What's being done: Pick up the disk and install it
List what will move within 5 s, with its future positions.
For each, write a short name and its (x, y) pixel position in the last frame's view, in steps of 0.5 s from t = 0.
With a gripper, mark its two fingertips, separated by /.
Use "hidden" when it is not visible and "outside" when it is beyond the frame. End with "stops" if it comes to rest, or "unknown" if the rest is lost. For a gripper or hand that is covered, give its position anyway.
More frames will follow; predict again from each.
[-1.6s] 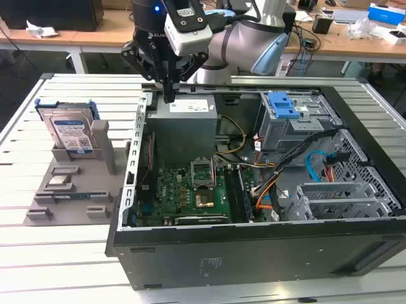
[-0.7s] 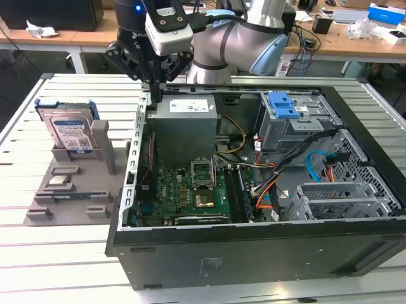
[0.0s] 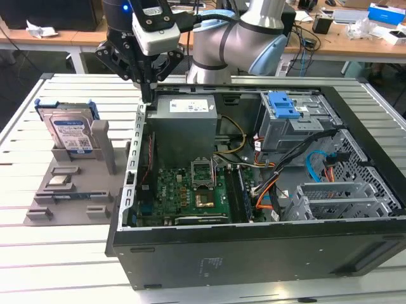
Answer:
gripper: (148, 98)/(148, 98) (138, 98)/(138, 98) (124, 98)/(124, 98) (116, 98)/(115, 98) (110, 98)/(109, 98) (101, 98)/(101, 98) (95, 98)/(95, 98) (86, 98)/(85, 98) (78, 98)/(78, 98) (74, 98)/(73, 98) (67, 97)/(67, 97)

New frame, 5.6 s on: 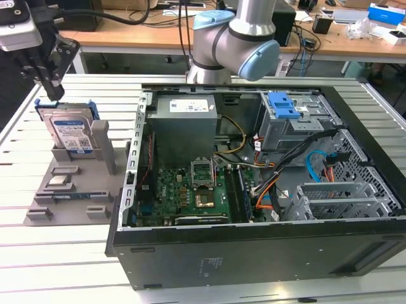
gripper: (58, 96)/(57, 96) (52, 95)/(52, 95) (48, 92)/(48, 92) (46, 92)/(46, 92) stops

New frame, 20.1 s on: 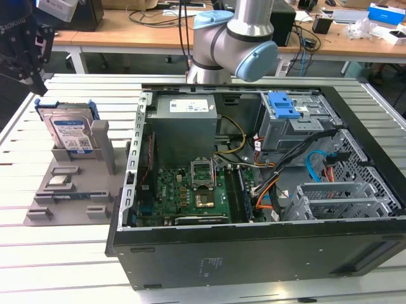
gripper: (39, 92)/(39, 92) (39, 92)/(39, 92) (38, 92)/(38, 92) (38, 92)/(37, 93) (37, 93)/(37, 93) (37, 93)/(37, 93) (39, 90)/(35, 96) (41, 86)/(32, 99) (42, 84)/(32, 99) (44, 80)/(34, 95) (46, 78)/(36, 92)

